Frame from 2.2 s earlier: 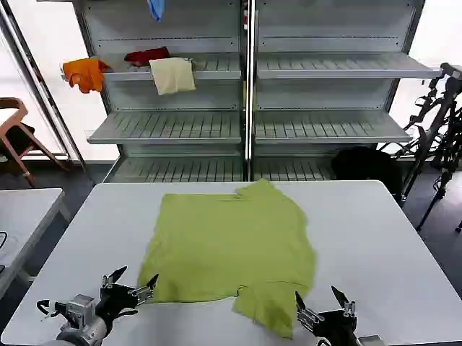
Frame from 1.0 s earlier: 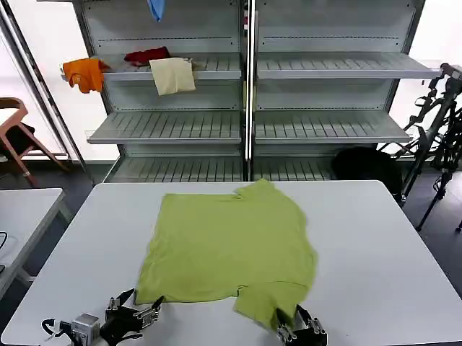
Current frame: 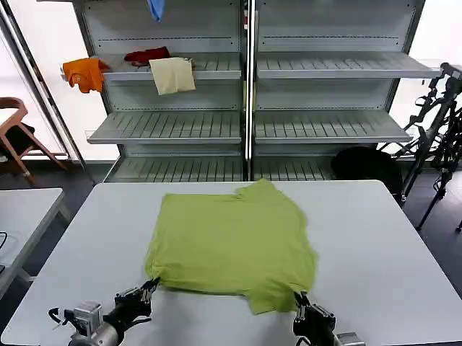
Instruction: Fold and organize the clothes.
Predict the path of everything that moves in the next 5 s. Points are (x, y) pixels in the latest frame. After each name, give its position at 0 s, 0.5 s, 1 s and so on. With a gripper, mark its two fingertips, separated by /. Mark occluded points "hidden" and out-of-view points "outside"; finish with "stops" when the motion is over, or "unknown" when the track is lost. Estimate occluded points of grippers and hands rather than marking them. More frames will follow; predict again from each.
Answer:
green T-shirt: (233, 246) (236, 228) (234, 224) stops
robot's left gripper: (158, 272)/(158, 272) (160, 230)/(160, 230) (164, 221)/(164, 221) (161, 229)/(161, 229) (151, 231)/(174, 237) (150, 221)/(174, 227) (144, 219)/(169, 224) (145, 226)/(170, 231) (146, 233)/(170, 238) (153, 238)/(164, 240) (160, 243)/(160, 243)
robot's right gripper: (301, 275)/(301, 275) (297, 246)/(297, 246) (287, 231)/(287, 231) (284, 224)/(284, 224) (281, 221)/(285, 220) (277, 214)/(302, 210) (295, 221)/(321, 219) (307, 216)/(334, 216) (305, 244)/(330, 243) (311, 251)/(311, 251) (310, 252)/(310, 252)

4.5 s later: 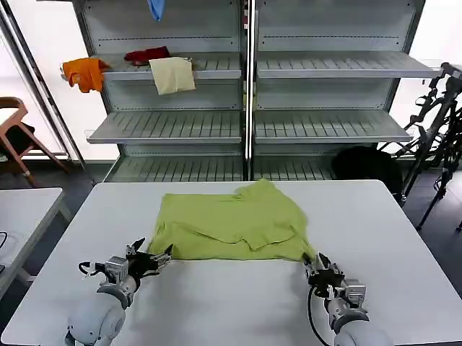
green T-shirt: (232, 224) (231, 227) (231, 229) (226, 245) (220, 261) (216, 270) stops
robot's left gripper: (153, 238)/(164, 240) (160, 243)/(160, 243) (154, 247)/(154, 247) (144, 265)/(144, 265) (125, 285)/(125, 285) (101, 281)/(130, 284) (119, 243)/(145, 246) (130, 218)/(153, 222) (133, 221)/(154, 225) (131, 223)/(153, 226) (132, 226)/(151, 228)
robot's right gripper: (311, 251)/(311, 251) (310, 252)/(310, 252) (312, 256)/(312, 256) (311, 274)/(311, 274) (306, 298)/(308, 297) (295, 292)/(326, 288) (279, 246)/(307, 239) (272, 214)/(296, 209) (263, 204)/(284, 200) (257, 207)/(278, 203) (260, 214)/(270, 211)

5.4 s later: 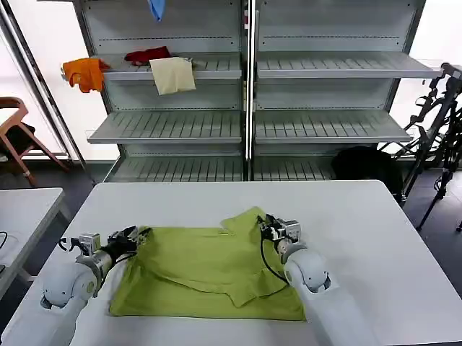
green T-shirt: (214, 270) (214, 270) (214, 265) (212, 270) (211, 281) stops
robot's left gripper: (141, 229)/(142, 229) (143, 227)/(143, 227) (141, 217)/(141, 217) (139, 224)/(139, 224) (132, 240)/(132, 240) (131, 249)/(132, 249) (119, 254)/(143, 261) (119, 254)/(145, 257) (123, 265)/(138, 264) (135, 270)/(135, 270) (133, 263)/(133, 263)
robot's right gripper: (263, 216)/(263, 216) (266, 213)/(266, 213) (270, 209)/(270, 209) (273, 225)/(273, 225) (275, 248)/(275, 248) (276, 265)/(276, 265) (270, 273)/(295, 265) (280, 234)/(308, 229) (293, 206)/(323, 204) (299, 203)/(329, 202) (304, 202)/(334, 201)

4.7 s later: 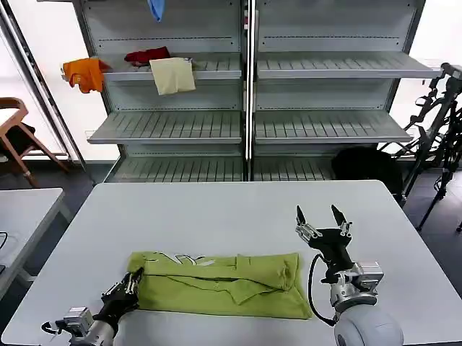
green T-shirt: (214, 285) (208, 281) (158, 270) (130, 263) (150, 266) (160, 269) (163, 270) stops
robot's left gripper: (137, 269)/(137, 269) (127, 257)/(127, 257) (83, 236)/(83, 236) (48, 222)/(48, 222) (119, 231)/(119, 231) (171, 246)/(171, 246) (180, 251)/(204, 258) (180, 246)/(206, 254) (134, 232)/(159, 235) (114, 242)/(138, 242) (127, 253)/(129, 252)
robot's right gripper: (301, 203)/(331, 202) (305, 201)/(335, 201) (305, 206)/(334, 206) (306, 210)/(335, 210) (302, 214)/(331, 214) (301, 216)/(330, 215) (297, 216)/(326, 215) (298, 215)/(326, 214) (296, 216)/(325, 215) stops

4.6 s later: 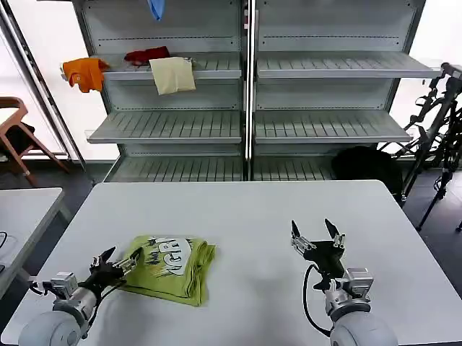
green T-shirt: (164, 270) (164, 270) (165, 270) (159, 265) (105, 242) (75, 229) (127, 240) (170, 246) (178, 247) stops
robot's left gripper: (117, 245)/(138, 244) (129, 254)/(130, 254) (134, 256)/(134, 256) (123, 245)/(123, 245) (77, 221)/(77, 221) (52, 194)/(52, 194) (156, 225)/(156, 225) (199, 224)/(223, 235) (208, 204)/(234, 212) (168, 196)/(195, 202) (156, 197)/(183, 201)
robot's right gripper: (295, 218)/(324, 216) (296, 218)/(324, 217) (297, 218)/(325, 216) (297, 216)/(326, 214) (299, 216)/(327, 215) (303, 218)/(331, 217) (310, 225)/(339, 225) (302, 224)/(331, 224) (275, 227)/(300, 230) (231, 231)/(252, 237) (212, 241)/(219, 242)

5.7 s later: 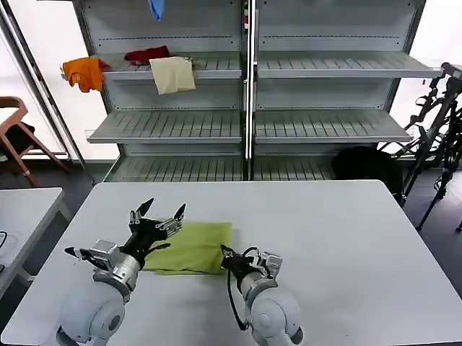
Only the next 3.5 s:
green T-shirt: (184, 247) (210, 243) (233, 240) stops
robot's left gripper: (154, 198)/(181, 202) (156, 200)/(184, 204) (158, 201)/(184, 205) (157, 199)/(184, 202) (153, 192)/(180, 194) (136, 195)/(161, 196) (128, 205)/(153, 206) (130, 210)/(155, 211)
robot's right gripper: (223, 244)/(223, 244) (248, 234)/(248, 234) (271, 233)/(274, 233) (271, 233)/(296, 228) (313, 225)/(341, 219) (362, 230)/(394, 226) (380, 237)/(414, 236) (377, 233)/(411, 231)

